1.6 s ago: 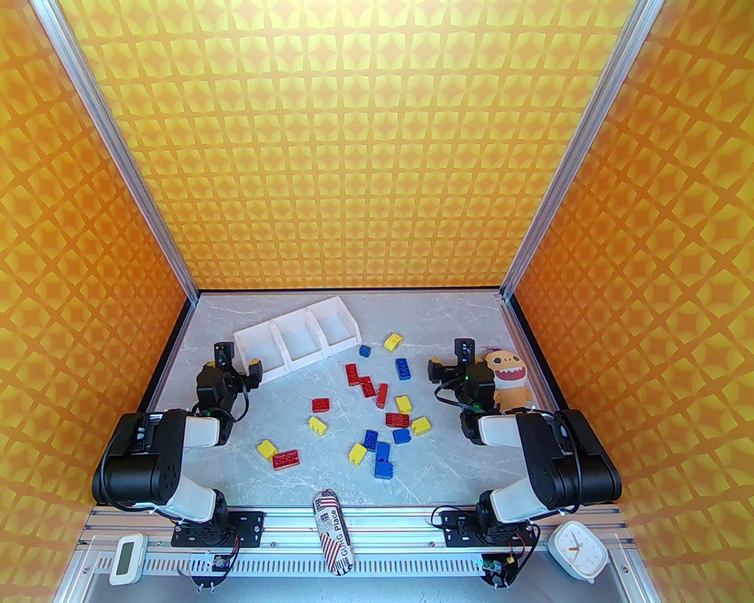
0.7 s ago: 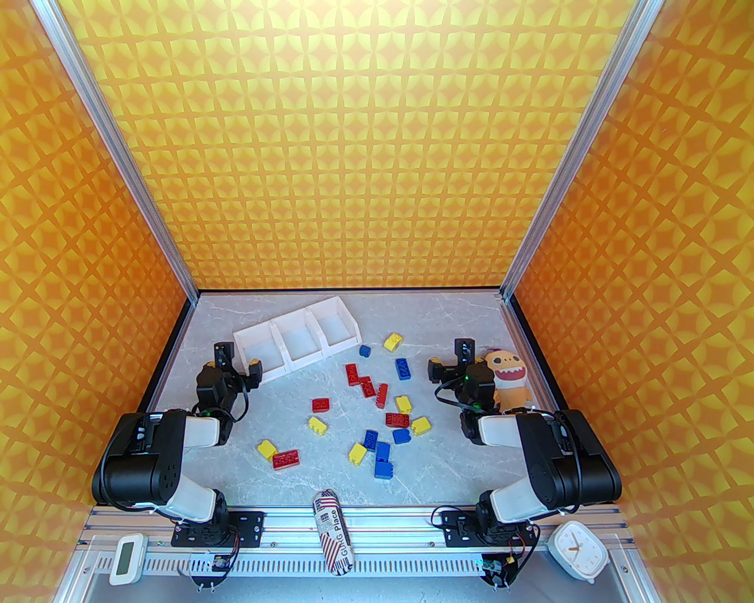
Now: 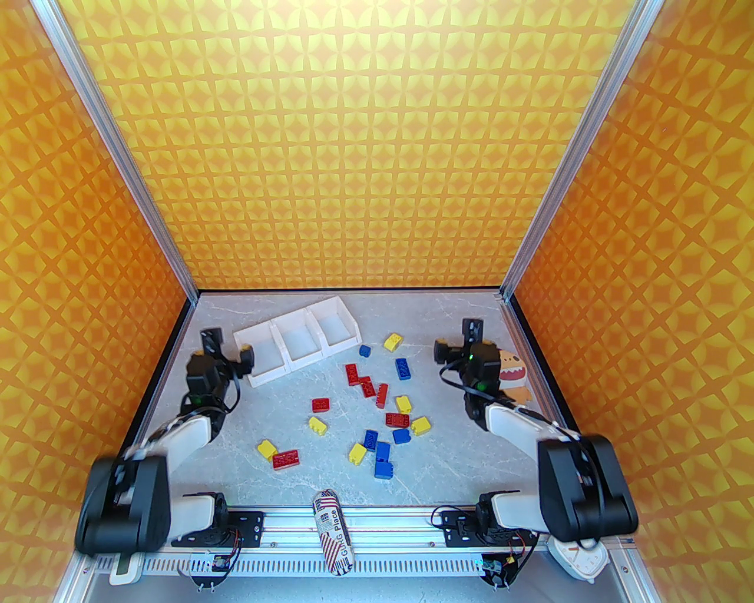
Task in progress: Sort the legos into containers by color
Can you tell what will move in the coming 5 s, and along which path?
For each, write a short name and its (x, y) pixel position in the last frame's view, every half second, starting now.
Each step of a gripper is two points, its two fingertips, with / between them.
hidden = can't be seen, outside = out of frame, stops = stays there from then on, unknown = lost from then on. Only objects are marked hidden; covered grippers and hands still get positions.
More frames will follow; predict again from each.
small red lego brick: (320, 405) (320, 405) (320, 405) (320, 405) (320, 405) (320, 405) (315, 394) (309, 380) (303, 366) (272, 348) (256, 347)
left gripper: (198, 351)/(246, 345) (221, 353)/(267, 348) (245, 354)/(287, 350) (268, 363)/(309, 359) (291, 399)/(331, 395) (302, 405)/(336, 401) (301, 394)/(329, 391) (297, 380)/(321, 377) (293, 366)/(312, 364) (262, 349)/(282, 345) (244, 341)/(272, 336)
right gripper: (441, 339)/(487, 340) (425, 342)/(468, 343) (409, 344)/(450, 346) (394, 348)/(432, 350) (382, 358)/(419, 358) (382, 360)/(419, 360) (384, 361)/(420, 361) (385, 363)/(422, 363) (386, 364)/(423, 364) stops

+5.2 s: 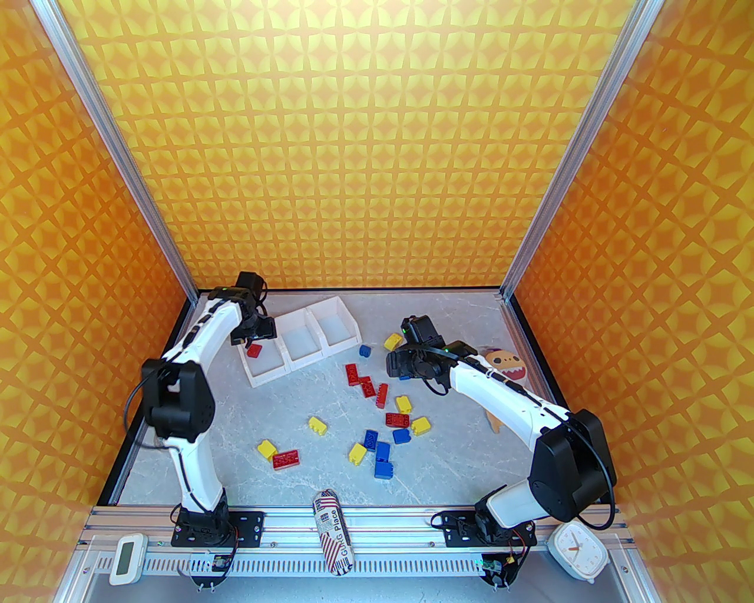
long blue lego brick: (403, 369) hidden hidden (404, 370) hidden hidden hidden (298, 343) stops
left gripper: (240, 340)/(272, 334) (251, 346)/(289, 342) (251, 349)/(289, 345) (251, 353)/(290, 348) (249, 355)/(288, 350) (246, 357)/(286, 352) (243, 362)/(283, 357) (237, 372)/(280, 365) (239, 408)/(281, 396) (244, 428)/(283, 414) (248, 444)/(284, 427)
right gripper: (390, 369)/(426, 369) (390, 373)/(422, 372) (393, 372)/(417, 371) (396, 370)/(412, 369) (367, 358)/(382, 357) (331, 344)/(345, 343) (304, 334)/(318, 332) (289, 328)/(315, 325) (297, 331)/(327, 329) (309, 345)/(342, 342) (321, 360)/(356, 358)

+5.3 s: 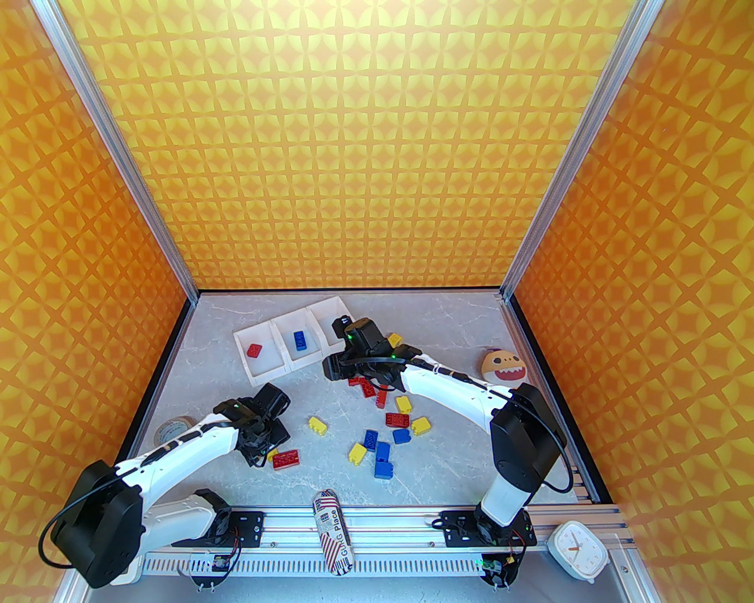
yellow lego brick: (267, 449) (273, 446) (293, 384) (310, 343) (324, 311) (331, 317) (332, 326) stops
left gripper: (251, 453)/(285, 435) (264, 450)/(282, 440) (284, 387)/(302, 379) (302, 346)/(318, 339) (316, 312)/(332, 307) (311, 307)/(341, 300) (280, 331)/(314, 323) (255, 367)/(293, 357) (247, 380)/(288, 369) (247, 384)/(289, 372) (246, 386)/(287, 375)
right gripper: (329, 370)/(365, 367) (331, 371)/(368, 369) (350, 360)/(391, 360) (366, 368)/(410, 370) (376, 376)/(421, 379) (376, 376)/(421, 378) (376, 363)/(417, 366) (378, 350)/(411, 356) (379, 340)/(405, 351) (382, 337)/(402, 348) (383, 335)/(397, 343)

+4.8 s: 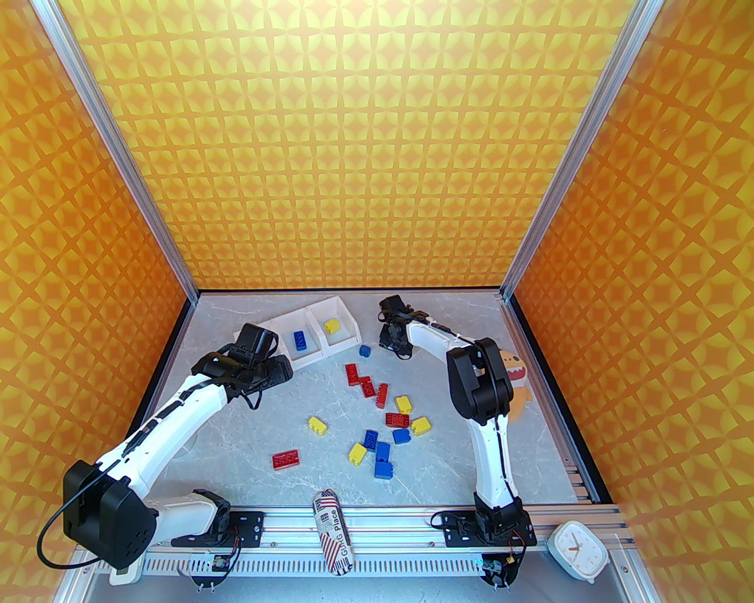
left gripper: (247, 384)/(289, 372) (243, 390)/(286, 378) (246, 392)/(287, 380) (247, 392)/(288, 380) (253, 414)/(296, 402) (260, 440)/(305, 429) (267, 463)/(312, 452) (269, 466)/(309, 456) (272, 461)/(303, 454) (270, 428)/(296, 422) (263, 384)/(287, 378)
right gripper: (385, 338)/(399, 346) (379, 330)/(393, 337) (347, 317)/(361, 324) (330, 313)/(344, 320) (336, 324)/(355, 330) (345, 339)/(373, 344) (353, 351)/(387, 355) (354, 352)/(388, 356) (355, 352)/(389, 356) (360, 354)/(395, 357) (366, 356)/(403, 360)

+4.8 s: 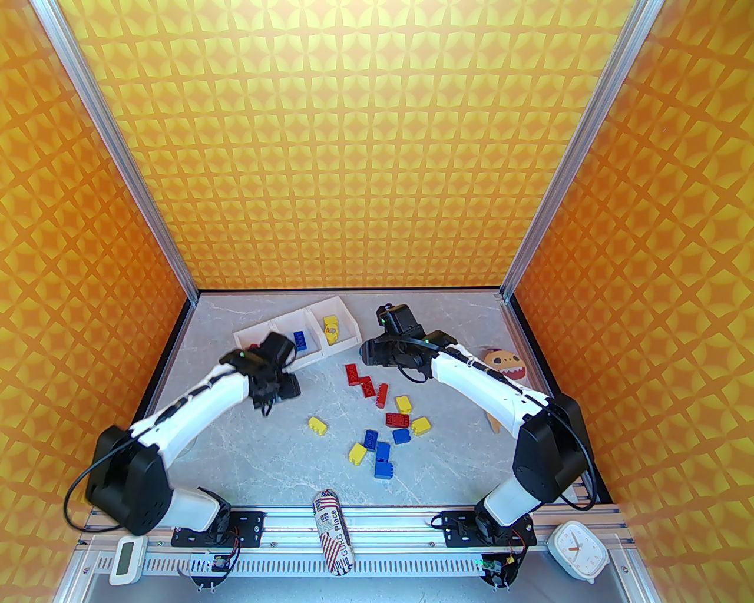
left gripper: (266, 398)/(291, 392) (258, 362)/(280, 357) (251, 334)/(272, 329) (249, 336)/(273, 331) (246, 342)/(280, 335) (253, 363)/(291, 357) (259, 385)/(301, 379) (260, 386)/(302, 380) (261, 387)/(303, 382) stops
right gripper: (364, 356)/(401, 359) (369, 358)/(406, 361) (373, 359)/(411, 363) (373, 359)/(411, 363) (376, 367)/(413, 370) (381, 387)/(418, 387) (386, 401)/(419, 398) (391, 404)/(414, 401) (393, 401)/(408, 398) (378, 372)/(393, 369) (349, 337)/(363, 334)

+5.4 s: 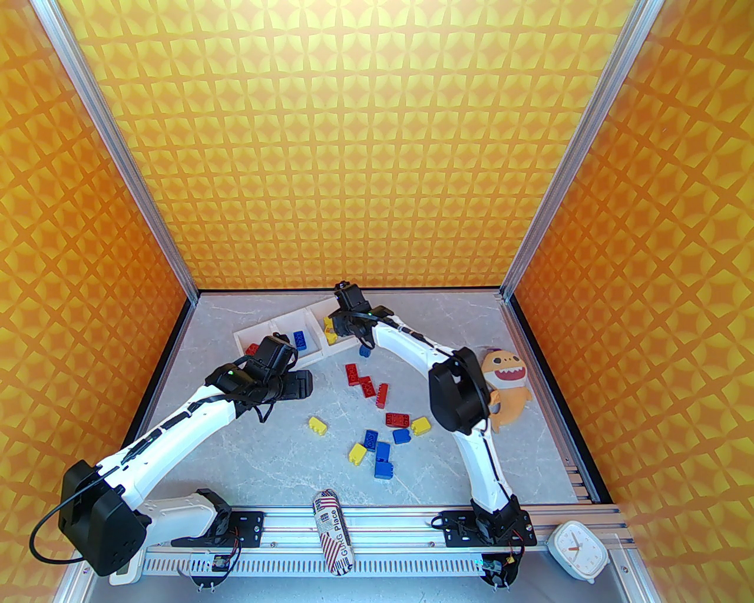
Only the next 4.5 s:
long red lego brick: (352, 375) (352, 375) (352, 375) (352, 375) (352, 375) (352, 375) (350, 375) (340, 380) (308, 376) (271, 364)
left gripper: (266, 392)/(309, 387) (267, 392)/(309, 387) (272, 390)/(313, 385) (292, 388)/(331, 383) (321, 382)/(354, 380) (336, 378)/(363, 378) (340, 376)/(359, 377) (333, 379)/(348, 381) (301, 375)/(316, 375) (264, 364)/(279, 362)
right gripper: (337, 329)/(351, 325) (332, 327)/(350, 323) (333, 330)/(361, 326) (358, 352)/(391, 349) (387, 380)/(427, 378) (407, 398)/(452, 398) (414, 403)/(461, 403) stops

